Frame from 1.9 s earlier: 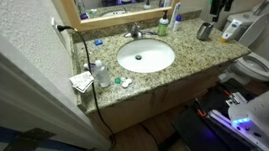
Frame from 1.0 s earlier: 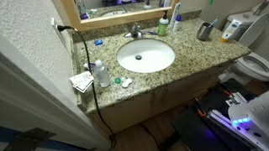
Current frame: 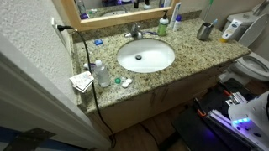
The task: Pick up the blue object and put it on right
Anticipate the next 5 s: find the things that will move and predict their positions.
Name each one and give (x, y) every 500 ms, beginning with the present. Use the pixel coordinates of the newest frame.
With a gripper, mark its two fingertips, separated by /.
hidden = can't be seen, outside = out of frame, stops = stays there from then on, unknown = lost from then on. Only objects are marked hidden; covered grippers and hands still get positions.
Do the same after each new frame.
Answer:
gripper: (146, 4)/(136, 8) (141, 8)/(132, 12) (122, 17)/(113, 24) (121, 18)/(112, 24) (111, 27)/(100, 30) (110, 27)/(99, 30) (110, 36)/(98, 37) (112, 36)/(100, 37) (113, 34)/(100, 36) (109, 30)/(96, 31) (110, 33)/(97, 35)

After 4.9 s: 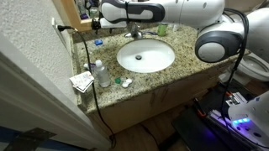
gripper: (110, 33)/(97, 34) (110, 39)/(99, 42) (106, 39)/(95, 42) (107, 39)/(96, 43) (106, 40)/(96, 44) (106, 40)/(96, 45) (106, 39)/(97, 44) (105, 35)/(96, 41) (104, 38)/(94, 43) stops

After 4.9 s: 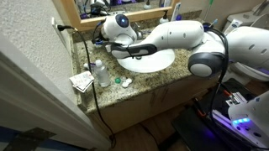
small blue box: (98, 42) (98, 43) (98, 43) (100, 44) (102, 44) (103, 43) (105, 42) stops
gripper: (102, 38)/(94, 43) (98, 40)/(95, 42) (96, 42)/(95, 42) (98, 44)/(98, 44) (101, 44)/(99, 45) (104, 43)/(97, 47) (103, 42)/(92, 45) (106, 26)/(95, 31) (109, 29)/(98, 32) (110, 33)/(100, 36) (110, 37)/(99, 40)

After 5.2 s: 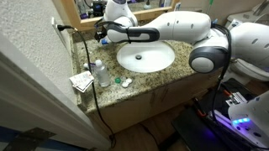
gripper: (110, 39)/(99, 42) (110, 40)/(98, 42) (110, 40)/(98, 41) (114, 41)/(102, 41) (117, 42)/(105, 42) (120, 42)/(109, 42) (123, 39)/(112, 39) (120, 37)/(108, 36) (119, 38)/(108, 38) (118, 39)/(107, 40) (122, 42)/(111, 44)

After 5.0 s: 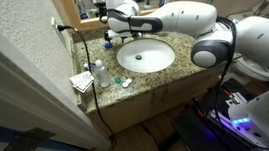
small blue box: (108, 45) (110, 47) (110, 47) (110, 47) (110, 47) (110, 47) (110, 47) (110, 47) (108, 43) (106, 38) (103, 30)
gripper: (122, 42)/(111, 44) (123, 42)/(112, 45) (121, 39)/(110, 41) (118, 36)/(109, 41) (114, 37)/(106, 43) (113, 39)/(107, 45) (112, 42)/(108, 49) (113, 43)/(108, 51) (112, 46)/(109, 50) (110, 43)/(108, 46) (99, 24)/(95, 28)

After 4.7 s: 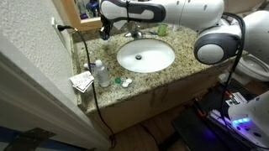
small blue box: (106, 37) (102, 27) (98, 18) (104, 9) hidden hidden hidden hidden hidden hidden hidden
gripper: (107, 36)/(104, 40) (97, 22)/(93, 26) (100, 18)/(95, 21) (109, 7)/(102, 10) outside outside outside outside outside outside outside

